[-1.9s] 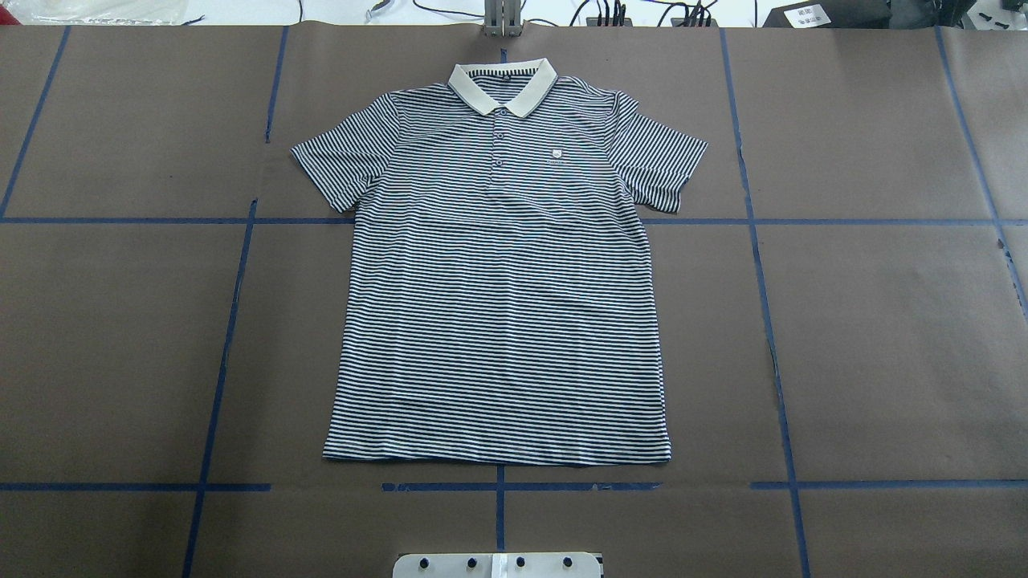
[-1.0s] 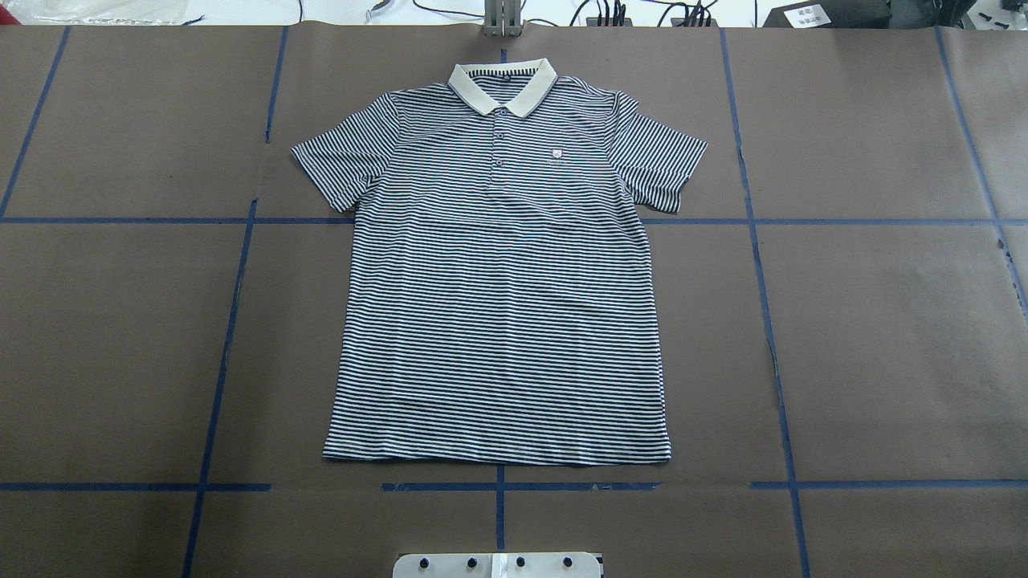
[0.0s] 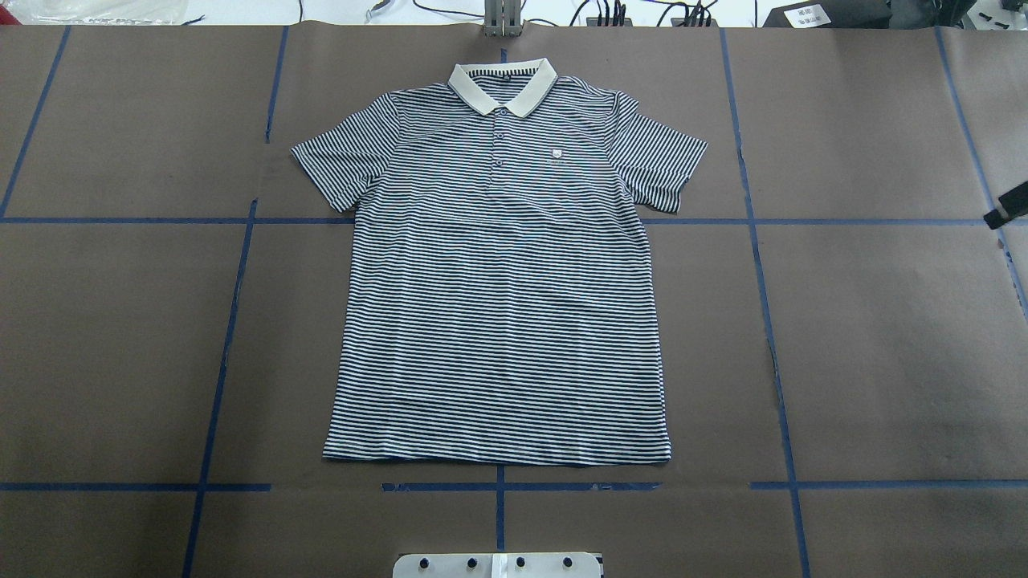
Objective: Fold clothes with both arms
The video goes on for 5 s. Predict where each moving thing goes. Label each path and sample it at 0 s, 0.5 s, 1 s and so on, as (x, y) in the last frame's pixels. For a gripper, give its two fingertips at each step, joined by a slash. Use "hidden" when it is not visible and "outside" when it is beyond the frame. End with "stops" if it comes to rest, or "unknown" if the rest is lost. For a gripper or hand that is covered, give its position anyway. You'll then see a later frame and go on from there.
robot's right gripper: (992, 226)/outside (795, 160)/(847, 164) (688, 130)/(736, 148) (686, 129)/(727, 146) (683, 135)/(720, 150) (685, 138)/(716, 151) (688, 141)/(714, 151) (690, 143)/(713, 152) (699, 146)/(699, 146) (670, 132)/(670, 132) (584, 139)/(584, 139)

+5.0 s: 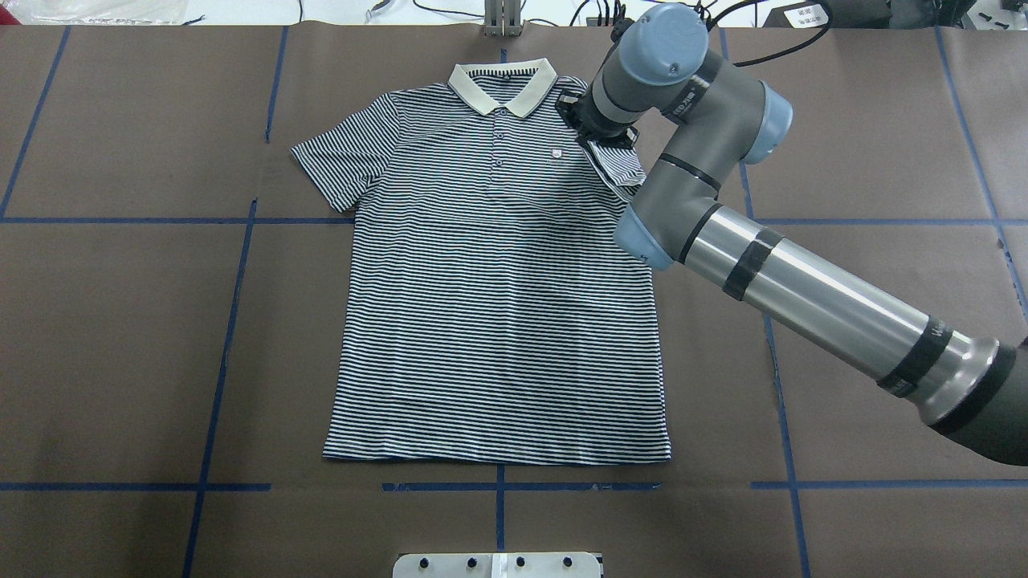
robot's left gripper: outside outside outside outside outside/(32, 173) (182, 157)/(239, 144) (264, 138)/(313, 126) (280, 146)/(319, 139) (282, 152)/(316, 147) (287, 154)/(312, 149) (289, 155)/(309, 152)
robot's right gripper: (583, 139)/(583, 139) (563, 134)/(563, 134) (574, 128)/(574, 128) (540, 104)/(570, 121) (542, 112)/(594, 141) (615, 125)/(666, 158) (660, 145)/(711, 179) stops

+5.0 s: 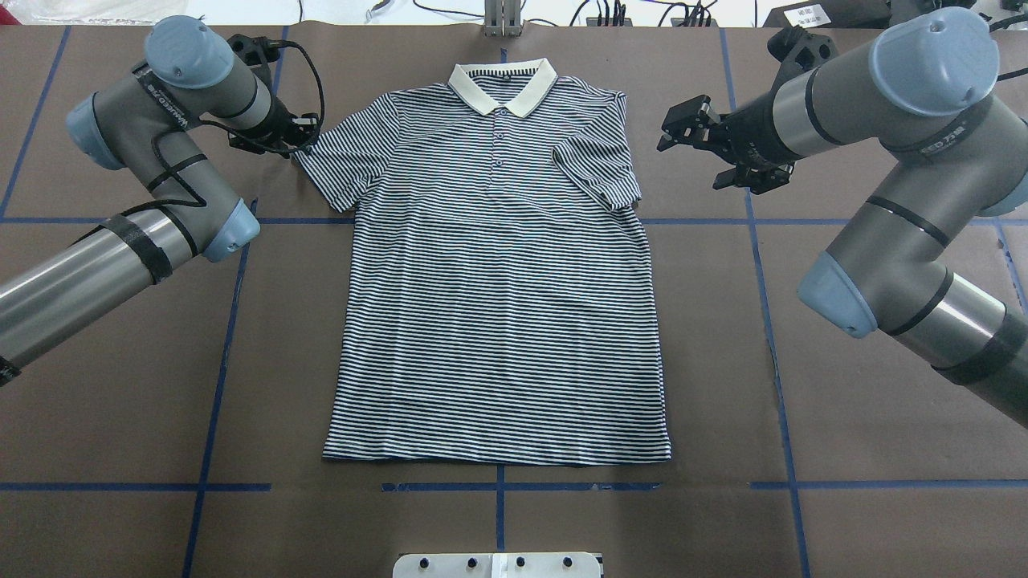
robot's left gripper: (289, 155)/(309, 152) (293, 156)/(305, 154) (322, 136)/(323, 136) (387, 114)/(387, 114) (420, 129)/(421, 129) (426, 136)/(433, 133) (422, 174)/(458, 156) (386, 217)/(423, 200) (381, 221)/(419, 204) (379, 222)/(416, 205) (374, 224)/(410, 207)
robot's right gripper: (661, 146)/(712, 181) (662, 146)/(712, 181) (662, 147)/(714, 182) (664, 148)/(715, 183) (666, 150)/(717, 184) (657, 154)/(707, 189) (592, 256)/(643, 292) (604, 385)/(653, 422) (633, 417)/(675, 449) (637, 429)/(678, 460) (639, 438)/(677, 466)

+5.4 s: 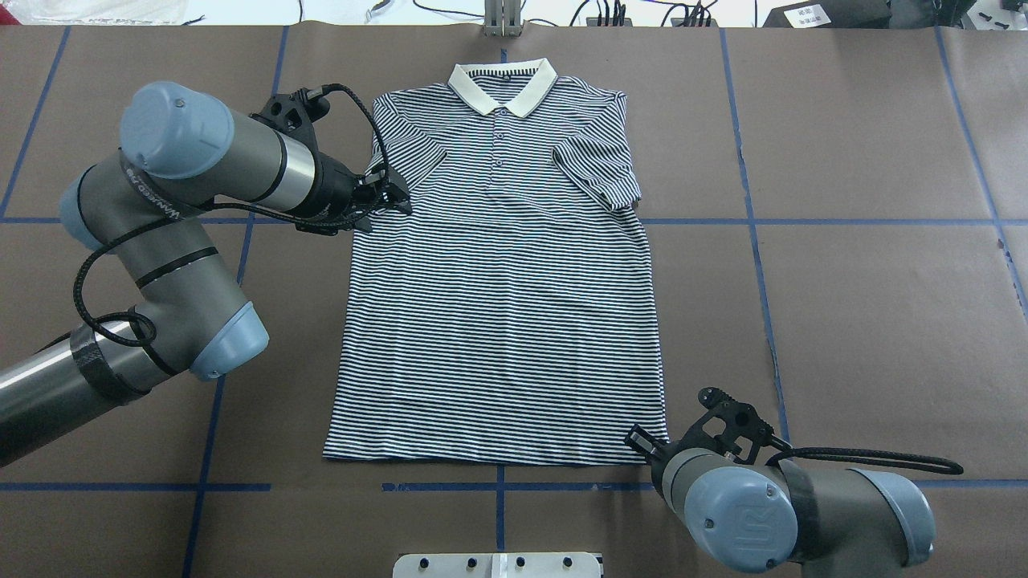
robot's left gripper: (372, 225)/(409, 208) (371, 225)/(408, 208) (368, 223)/(405, 206) (364, 231)/(402, 212) (368, 329)/(411, 310) (308, 419)/(352, 400) (302, 452)/(344, 434) (312, 456)/(350, 441) (313, 457)/(349, 443) (331, 452)/(336, 450) (345, 450)/(345, 450)
robot's right gripper: (644, 442)/(675, 465) (651, 447)/(672, 463) (653, 453)/(664, 461) (655, 455)/(656, 456) (648, 457)/(650, 458) (647, 457)/(649, 458) (648, 457)/(649, 458) (649, 459)/(650, 460) (649, 460)/(650, 461) (649, 460)/(651, 461) (651, 475)/(653, 476)

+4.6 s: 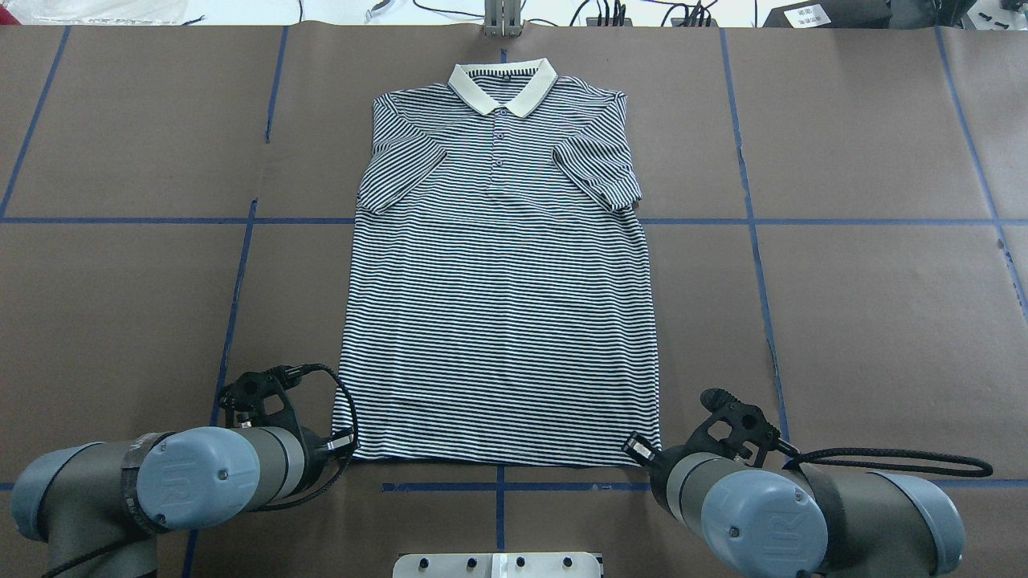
striped polo shirt: (500, 273) (506, 296) (516, 322) (515, 301) (514, 251) (516, 222) (514, 211) stops
robot's left gripper: (334, 451)/(336, 450) (346, 451)/(346, 451) (350, 492)/(350, 492) (361, 436)/(361, 436) (364, 261)/(365, 261) (371, 174)/(371, 173) (372, 149)/(373, 149) (372, 145)/(372, 144) (373, 146)/(376, 145) (354, 158)/(367, 152) (358, 164)/(376, 154)
robot's right gripper: (650, 461)/(651, 462) (654, 484)/(655, 485) (680, 525)/(681, 526) (679, 437)/(681, 439) (658, 293)/(659, 293) (668, 188)/(669, 188) (656, 149)/(657, 150) (657, 139)/(658, 140) (644, 140)/(646, 141) (634, 139)/(648, 148) (646, 226)/(666, 241)

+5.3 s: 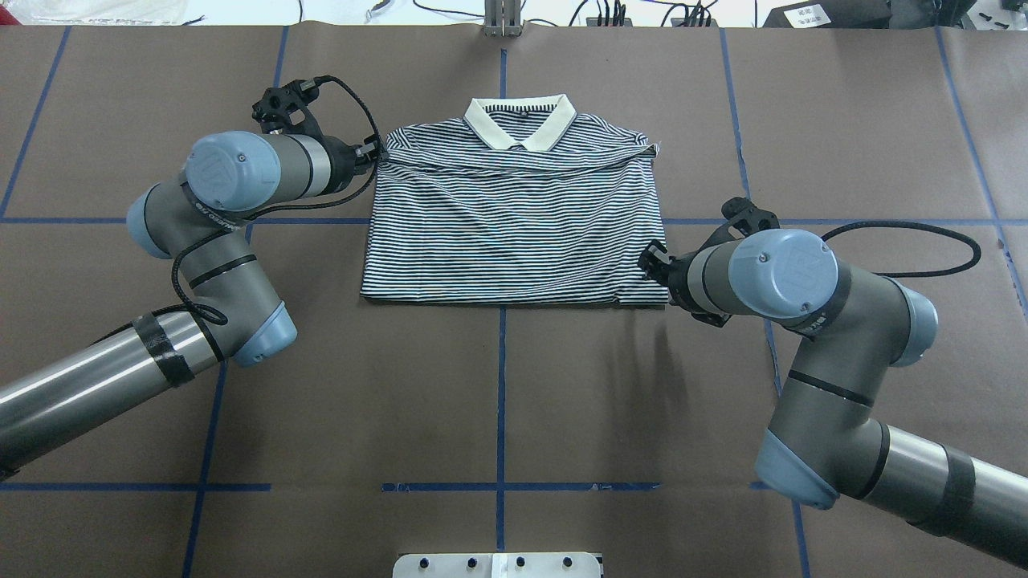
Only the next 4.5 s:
striped polo shirt: (514, 207) (514, 207) (514, 207) (514, 208) (514, 209) (549, 273) (592, 378) (596, 390) stops
robot's left gripper: (364, 168)/(385, 157) (371, 174)/(392, 164) (374, 179)/(394, 169) (373, 180)/(393, 170) (374, 179)/(395, 169) (388, 173)/(413, 161) (407, 189)/(440, 169) (402, 265)/(441, 236) (392, 374)/(433, 351) (386, 383)/(423, 363)
robot's right gripper: (648, 273)/(671, 295) (650, 288)/(675, 312) (646, 282)/(669, 304) (653, 283)/(666, 296) (655, 284)/(655, 285) (678, 392)/(679, 393) (702, 567)/(706, 569) (686, 529)/(731, 557) (669, 398)/(725, 445) (668, 381)/(723, 427)

